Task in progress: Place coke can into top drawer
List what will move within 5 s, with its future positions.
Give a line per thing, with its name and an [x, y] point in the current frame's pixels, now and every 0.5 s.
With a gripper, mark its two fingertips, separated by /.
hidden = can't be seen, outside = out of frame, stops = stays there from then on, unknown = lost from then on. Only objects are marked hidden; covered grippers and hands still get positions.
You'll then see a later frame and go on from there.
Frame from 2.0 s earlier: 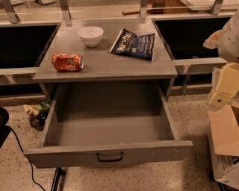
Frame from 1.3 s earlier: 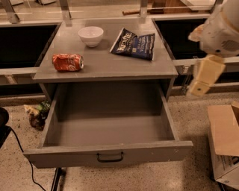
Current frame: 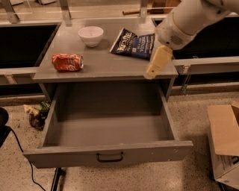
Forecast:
robot gripper with yellow fingers: [148, 77]/[155, 31] [133, 72]/[140, 30] [125, 70]/[132, 32] [114, 68]/[122, 32] [99, 65]/[110, 34] [95, 66]/[105, 35] [83, 70]/[93, 38] [77, 72]/[88, 43] [71, 74]/[82, 46] [67, 73]/[78, 48] [65, 72]/[74, 50]

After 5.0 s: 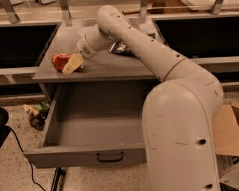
red coke can: [68, 62] [67, 60] [66, 58] [67, 53] [69, 51] [71, 58] [73, 66] [82, 83] [82, 89] [93, 95] [109, 101]
robot gripper with yellow fingers: [65, 72]/[74, 50] [66, 69]/[73, 51] [66, 65]/[72, 52] [68, 61]/[74, 47] [71, 59]/[77, 44] [73, 67]/[79, 51] [75, 74]/[81, 59] [83, 91]/[89, 76] [84, 96]/[89, 81] [94, 102]/[99, 89] [109, 108]/[115, 97]

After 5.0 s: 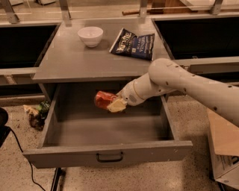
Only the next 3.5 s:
red coke can: [109, 101] [119, 105] [125, 109] [126, 110] [125, 111] [124, 112] [123, 115] [127, 117]
robot gripper with yellow fingers: [109, 108]/[115, 97] [119, 112]/[126, 101] [125, 115]/[131, 104] [125, 116]/[132, 106] [125, 116]/[131, 106] [123, 117]/[129, 106] [121, 118]/[128, 106] [122, 120]/[135, 98]

